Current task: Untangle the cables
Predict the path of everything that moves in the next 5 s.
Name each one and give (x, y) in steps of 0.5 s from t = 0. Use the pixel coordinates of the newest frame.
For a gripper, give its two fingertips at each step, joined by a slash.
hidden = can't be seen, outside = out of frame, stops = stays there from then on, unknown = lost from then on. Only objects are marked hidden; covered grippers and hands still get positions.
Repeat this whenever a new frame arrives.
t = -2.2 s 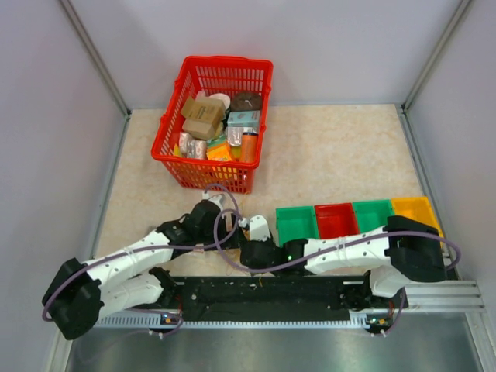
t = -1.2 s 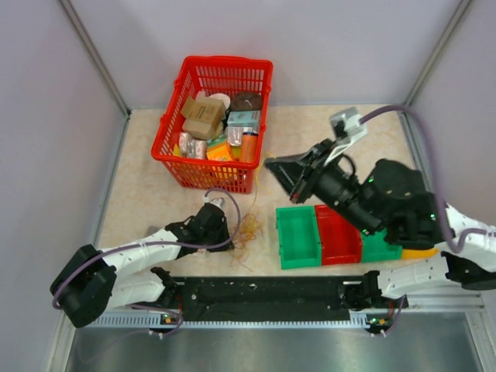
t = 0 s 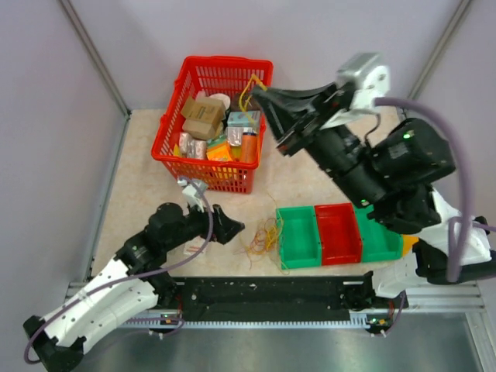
yellow cable: (257, 165) (254, 167) (251, 173) (249, 182) (246, 187) (244, 189) (245, 191) (243, 180) (240, 165) (294, 149) (347, 138)
yellow cable: (266, 236) (266, 236) (266, 236) (250, 231) (249, 231) (244, 227) (242, 223) (238, 209) (227, 209) (225, 218) (226, 224)
thin pink cable: (257, 243) (257, 243) (257, 243) (245, 239) (244, 236) (240, 230) (240, 228) (239, 214) (230, 216) (229, 224) (231, 229)
thin pink cable: (253, 247) (253, 247) (253, 247) (243, 243) (244, 239) (240, 233) (240, 230) (239, 217) (228, 219) (227, 228) (229, 233)
red-orange cable: (260, 242) (260, 242) (260, 242) (248, 243) (247, 243) (241, 240) (240, 235) (239, 222) (231, 226) (230, 235) (231, 239)
thin amber cable: (267, 243) (267, 243) (267, 243) (251, 236) (251, 234) (246, 232) (243, 228) (240, 214) (227, 217) (224, 226) (226, 231)
robot's left gripper: (225, 218)/(243, 225) (240, 186)/(258, 200) (260, 185)/(260, 185) (224, 141)/(224, 141) (239, 165)/(239, 165) (243, 171)/(243, 171) (241, 171)/(241, 171) (212, 198)/(232, 211) (228, 211)/(228, 211) (222, 230)/(222, 230) (228, 228)/(228, 228)
robot's right gripper: (256, 87)/(257, 86) (244, 92)/(245, 91) (240, 104)/(240, 103) (258, 174)/(259, 174) (248, 178)/(249, 177) (236, 187)/(239, 184) (232, 183)/(232, 182) (233, 164)/(234, 164) (229, 152)/(229, 151) (297, 76)/(298, 76) (387, 143)/(387, 143)

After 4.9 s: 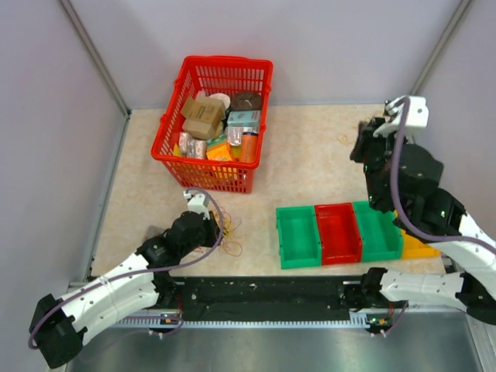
yellow cable: (347, 138) hidden hidden hidden hidden hidden (417, 220) stops
yellow cable: (225, 224) (228, 222) (229, 223) (232, 222) (234, 221) (235, 221) (233, 221) (232, 221) (235, 220) (238, 219) (234, 194)
thin pink cable: (229, 230) (236, 226) (238, 224) (241, 224) (242, 224) (241, 223) (236, 226) (232, 229) (232, 231) (238, 230) (244, 233)
thin pink cable: (228, 234) (232, 231) (235, 229) (237, 229) (238, 229) (238, 229) (234, 231) (231, 234) (229, 236) (237, 233) (240, 238)
red-orange cable: (230, 240) (235, 235) (236, 233) (239, 233) (240, 233) (240, 233) (237, 236) (233, 241) (229, 245) (238, 236) (244, 236)
thin amber cable: (225, 232) (229, 229) (230, 229) (233, 229) (235, 228) (236, 228) (235, 230) (232, 232) (232, 233) (238, 231) (239, 240)
robot's left gripper: (225, 231)/(225, 231) (230, 227)/(230, 227) (232, 226)/(232, 226) (234, 226)/(234, 226) (236, 228)/(237, 228) (237, 226)/(237, 226) (232, 227)/(233, 227) (228, 229)/(229, 229) (219, 231)/(235, 231) (211, 210)/(230, 216) (222, 214)/(238, 214)
robot's right gripper: (364, 121)/(365, 121) (428, 177)/(428, 177) (436, 203)/(437, 203) (413, 219)/(414, 219) (401, 201)/(418, 222) (345, 185)/(370, 193) (244, 240)/(260, 224) (222, 220)/(233, 210) (239, 207)/(239, 206) (235, 204)/(236, 204) (224, 185)/(224, 185)

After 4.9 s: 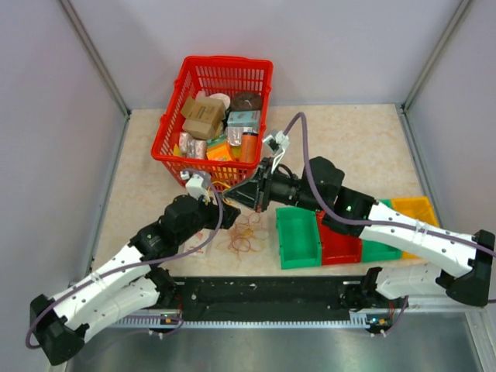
yellow cable: (231, 205) (248, 148) (278, 104) (325, 108) (363, 147) (393, 184) (419, 215) hidden hidden hidden hidden
thin amber cable: (241, 239) (233, 245) (242, 252) stops
robot's left gripper: (222, 209)/(238, 210) (217, 221)/(237, 222) (219, 226)/(237, 228) (220, 226)/(238, 228) (222, 224)/(241, 227) (222, 225)/(242, 227) (223, 223)/(243, 226) stops
robot's right gripper: (224, 192)/(224, 192) (261, 127)/(261, 126) (287, 52)/(287, 51) (343, 38)/(344, 38) (409, 108)/(410, 109) (465, 139)/(466, 140) (457, 152)/(458, 153) (417, 191)/(418, 192) (418, 229)/(419, 230) (408, 215)/(409, 216) (395, 194)/(415, 207)

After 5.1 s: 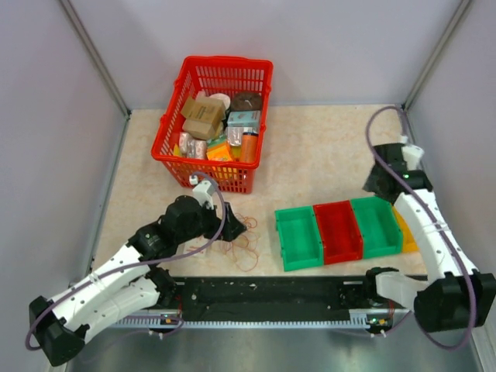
thin pink cable: (243, 236) (243, 236) (243, 236) (243, 236) (244, 236) (245, 233) (258, 199) (343, 133) (356, 141) (356, 164) (365, 187)
thin pink cable: (239, 242) (239, 242) (239, 242) (240, 243) (241, 243) (240, 244) (230, 251) stops
thin amber cable: (243, 251) (243, 251) (243, 251) (245, 252) (247, 253) (245, 253) (234, 244) (236, 248) stops
robot's left gripper: (224, 223)/(244, 226) (211, 232)/(231, 231) (223, 238)/(242, 237) (231, 239)/(238, 239) (228, 237)/(240, 237) (224, 232)/(242, 232) (227, 231)/(230, 231) stops
robot's right gripper: (376, 189)/(399, 199) (245, 227)/(256, 221) (245, 241)/(252, 239) (255, 238)/(266, 234) (257, 241)/(264, 239) (252, 236)/(252, 236) (281, 159)/(281, 159) (401, 57)/(401, 57) (367, 113)/(367, 113) (397, 135)/(398, 135) (410, 161)/(411, 161)

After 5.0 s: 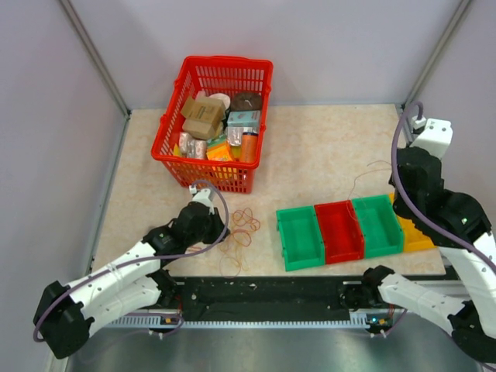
thin pink cable: (363, 188) (387, 184) (408, 170) (431, 161) (439, 165) hidden hidden hidden (377, 229) hidden hidden
thin pink cable: (233, 251) (233, 251) (233, 251) (233, 251) (233, 251) (233, 251) (233, 251) (235, 251) (236, 251) (235, 251) (239, 242)
robot's left gripper: (227, 231)/(228, 231) (228, 230)/(229, 230) (227, 230)/(228, 230) (228, 229)/(229, 229) (227, 229)/(228, 229) (227, 229)/(228, 229) (227, 228)/(228, 228) (227, 228)/(229, 228) (220, 230)/(232, 229) (215, 233)/(227, 232) (212, 237)/(232, 236)
robot's right gripper: (410, 161)/(411, 161) (425, 164)/(425, 164) (441, 159)/(441, 159) (477, 149)/(478, 150) (447, 166)/(447, 166) (421, 192)/(422, 193) (390, 224)/(390, 225) (371, 214)/(391, 230) (257, 224)/(275, 218) (236, 236)/(245, 230) (240, 225)/(241, 225)

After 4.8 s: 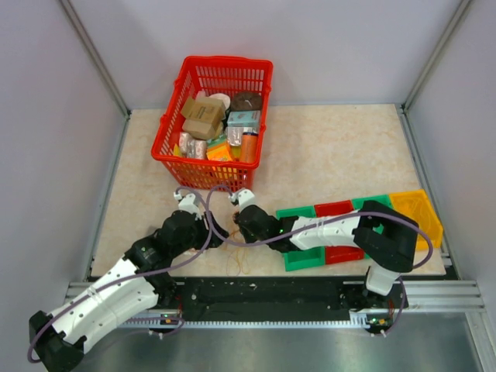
thin pink cable: (235, 251) (244, 228) (287, 178) (326, 180) (358, 213) (378, 210) (384, 215) (379, 232) (377, 233) hidden hidden
robot's left gripper: (214, 234)/(227, 233) (221, 239)/(239, 237) (234, 236)/(234, 236) (227, 235)/(227, 235) (229, 230)/(229, 230) (229, 230)/(229, 230) (229, 230)/(229, 230) (228, 231)/(228, 231) (228, 230)/(228, 230) stops
robot's right gripper: (241, 230)/(243, 229) (234, 207)/(234, 206) (251, 160)/(251, 160) (353, 136)/(353, 136) (392, 175)/(392, 175) (423, 161)/(424, 162) (403, 180)/(404, 180) (383, 219)/(384, 219) (361, 206)/(388, 222) (270, 221)/(294, 210) (242, 234)/(248, 227)

